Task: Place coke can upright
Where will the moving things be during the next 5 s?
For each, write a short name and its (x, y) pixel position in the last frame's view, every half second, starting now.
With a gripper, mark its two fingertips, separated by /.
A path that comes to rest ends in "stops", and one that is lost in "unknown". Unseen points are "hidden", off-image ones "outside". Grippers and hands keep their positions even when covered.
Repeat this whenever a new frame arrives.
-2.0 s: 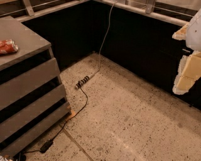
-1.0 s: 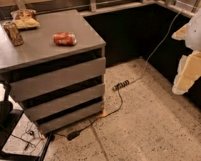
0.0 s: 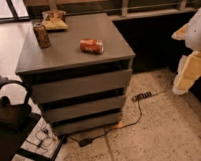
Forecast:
red coke can: (92, 46) (112, 50) (121, 58) (123, 68) (126, 80) (144, 90) (141, 92) (129, 89) (125, 88) stops
robot gripper: (177, 92)/(173, 37) (177, 92)/(173, 37) (177, 92)/(173, 37) (177, 92)/(172, 37) (177, 92)/(173, 37) (177, 92)/(173, 37) (174, 90)/(171, 36) (170, 87)/(168, 35) (157, 82)/(161, 37) (143, 79)/(153, 40) (130, 81)/(144, 46)

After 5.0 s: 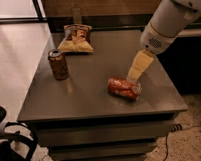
red coke can: (125, 88) (125, 88) (125, 88) (125, 88) (125, 88) (125, 88) (126, 86) (126, 87) (128, 83) (131, 76) (131, 73)
robot gripper: (130, 81)/(144, 46) (125, 87)/(138, 54) (121, 93)/(133, 61) (118, 97)/(129, 67) (116, 100)/(126, 72) (117, 98)/(125, 77) (120, 94)/(125, 82) (119, 95)/(125, 82) (121, 91)/(127, 78) (124, 85)/(129, 72) (124, 80)/(129, 66)

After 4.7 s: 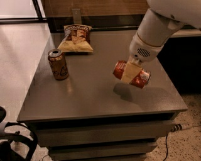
red coke can: (132, 74) (131, 72) (132, 69) (132, 67) (132, 67) (131, 68) (130, 71) (129, 75) (130, 77) (130, 78) (131, 78)
robot gripper: (124, 83)/(130, 69) (124, 79)/(129, 64) (123, 77)/(128, 60) (125, 74)/(129, 57) (125, 73)/(130, 57) (125, 74)/(130, 58) (125, 77)/(129, 61) (124, 81)/(129, 65) (124, 83)/(129, 67) (125, 84)/(130, 68) (125, 84)/(130, 69)

